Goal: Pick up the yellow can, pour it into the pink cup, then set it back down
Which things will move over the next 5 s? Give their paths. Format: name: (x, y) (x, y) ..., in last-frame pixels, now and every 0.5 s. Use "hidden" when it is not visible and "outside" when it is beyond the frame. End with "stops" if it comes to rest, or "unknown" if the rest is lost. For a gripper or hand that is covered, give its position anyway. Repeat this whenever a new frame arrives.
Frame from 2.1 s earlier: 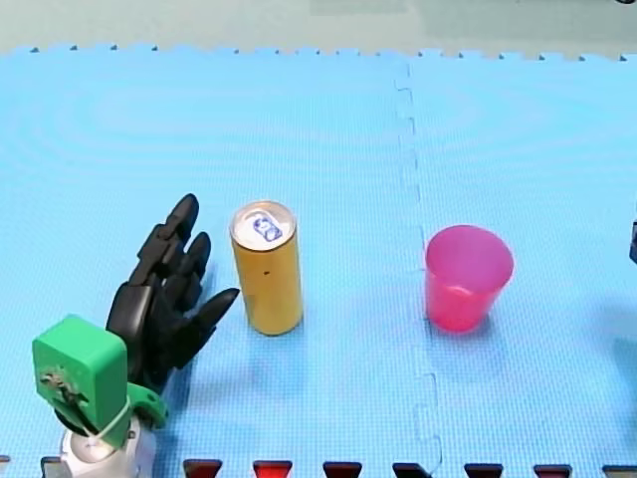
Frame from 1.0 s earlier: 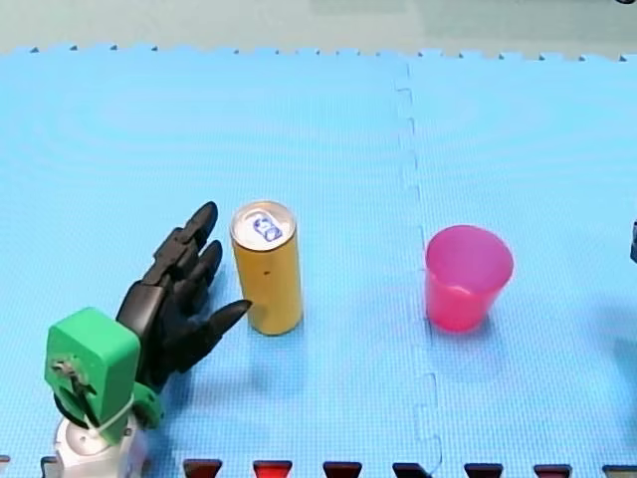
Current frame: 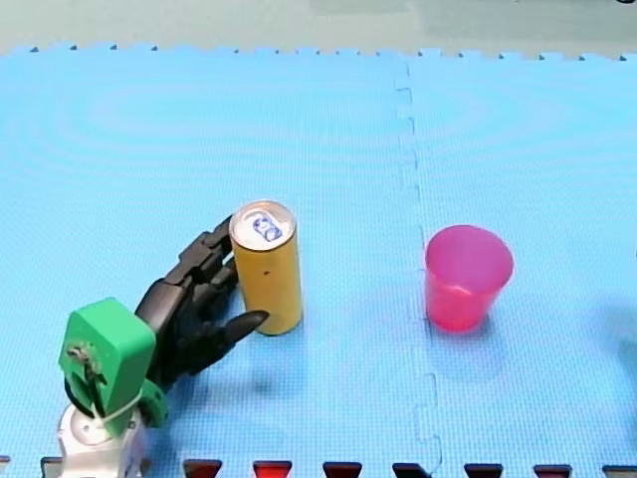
yellow can: (268, 268) (268, 268) (268, 268) (268, 268) (268, 268) (270, 268) (272, 267) (271, 259) (278, 228) (295, 188) (335, 153)
robot's left hand: (255, 279) (258, 276) (263, 271) (278, 259) (284, 261) (290, 263) (297, 262) (293, 261) (289, 248) (320, 189) (348, 164)
robot's right hand: outside outside outside outside outside outside outside outside outside (635, 274) (629, 276)

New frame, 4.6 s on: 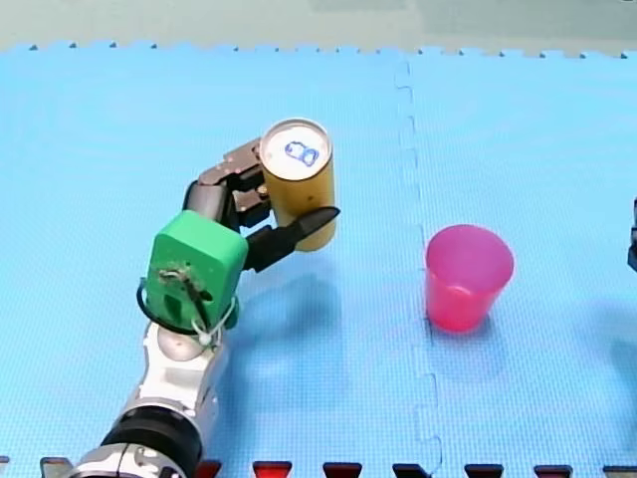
yellow can: (300, 184) (344, 145) (382, 118) (409, 126) (432, 139) (432, 151) (429, 161) (426, 166) stops
robot's left hand: (324, 186) (356, 154) (399, 128) (419, 124) (422, 135) (422, 153) (413, 164) (410, 167) stops
robot's right hand: (635, 274) (626, 277) (619, 277) (615, 276) (609, 275) (610, 273) (612, 273) (611, 272) (611, 273) stops

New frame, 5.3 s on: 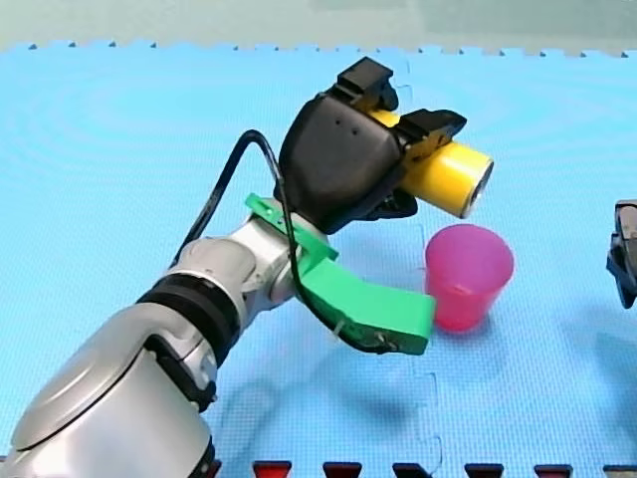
yellow can: (426, 166) (395, 148) (366, 130) (327, 142) (288, 155) (265, 182) (257, 222) (281, 258) (289, 265) (295, 269) (299, 273)
robot's left hand: (408, 167) (384, 157) (375, 137) (377, 159) (317, 146) (293, 187) (280, 225) (303, 260) (311, 266) (317, 272) (316, 275)
robot's right hand: (613, 277) (614, 276) (612, 277) (609, 279) (617, 276) (617, 276) (622, 277) (625, 279) (631, 280) outside outside

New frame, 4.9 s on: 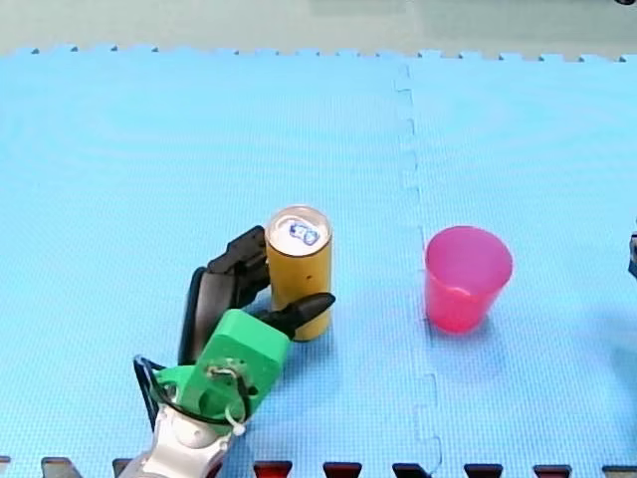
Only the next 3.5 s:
robot's left hand: (321, 279) (286, 287) (289, 286) (286, 274) (264, 256) (230, 283) (236, 299) (235, 299)

